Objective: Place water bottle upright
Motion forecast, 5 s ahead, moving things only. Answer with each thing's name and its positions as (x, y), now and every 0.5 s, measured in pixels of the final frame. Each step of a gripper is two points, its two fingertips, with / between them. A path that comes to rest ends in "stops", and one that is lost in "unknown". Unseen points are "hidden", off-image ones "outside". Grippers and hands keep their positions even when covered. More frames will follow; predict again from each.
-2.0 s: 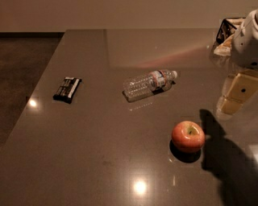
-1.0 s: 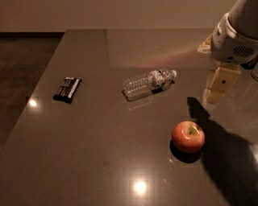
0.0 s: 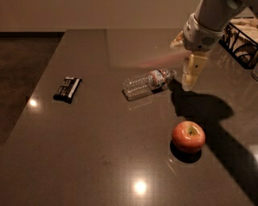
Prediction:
clear plastic water bottle: (150, 81) (150, 81) (150, 81) (150, 80) (150, 78) (152, 73) (156, 64) (157, 63) (157, 55) (156, 50) (154, 51)
robot gripper with tan fingers: (186, 89)/(171, 46) (179, 91)/(164, 53) (172, 94)/(156, 59) (166, 93)/(152, 64) (163, 86)/(153, 66) (162, 77)/(154, 63) (166, 66)/(156, 53) (167, 65)/(156, 51) (167, 57)/(154, 45) (163, 49)/(153, 40) (155, 48)/(155, 41)

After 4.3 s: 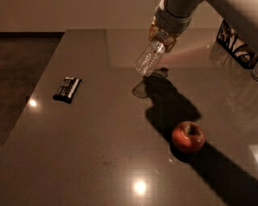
clear plastic water bottle: (156, 50) (155, 51) (153, 52) (152, 50) (149, 42) (147, 35) (147, 33) (149, 33) (152, 32) (152, 34) (152, 35)
robot gripper with tan fingers: (166, 50)/(152, 39) (158, 48)/(154, 40) (150, 47)/(157, 42) (144, 43)/(157, 40) (142, 34)/(154, 32) (140, 26)/(152, 24) (141, 23)/(152, 22) (144, 23)/(154, 21) (148, 22)/(158, 21) (147, 25)/(157, 23) (147, 27)/(157, 25)

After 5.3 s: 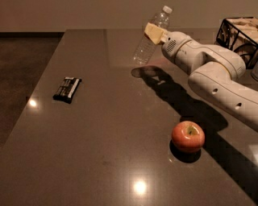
clear plastic water bottle: (152, 37) (155, 36) (158, 36) (160, 35) (162, 36) (160, 38) (158, 41) (157, 45) (155, 48) (154, 51) (153, 52)
robot gripper with tan fingers: (147, 29)/(157, 26) (149, 29)/(159, 26) (152, 30)/(162, 27) (154, 29)/(164, 27) (154, 31)/(165, 28) (153, 33)/(164, 31) (151, 37)/(162, 34) (149, 41)/(160, 37) (147, 45)/(158, 40) (146, 48)/(157, 43) (145, 49)/(156, 45)

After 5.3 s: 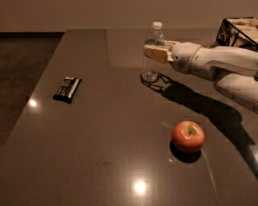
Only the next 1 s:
robot gripper with tan fingers: (145, 50)/(156, 45) (142, 53)/(157, 44) (135, 58)/(161, 38)

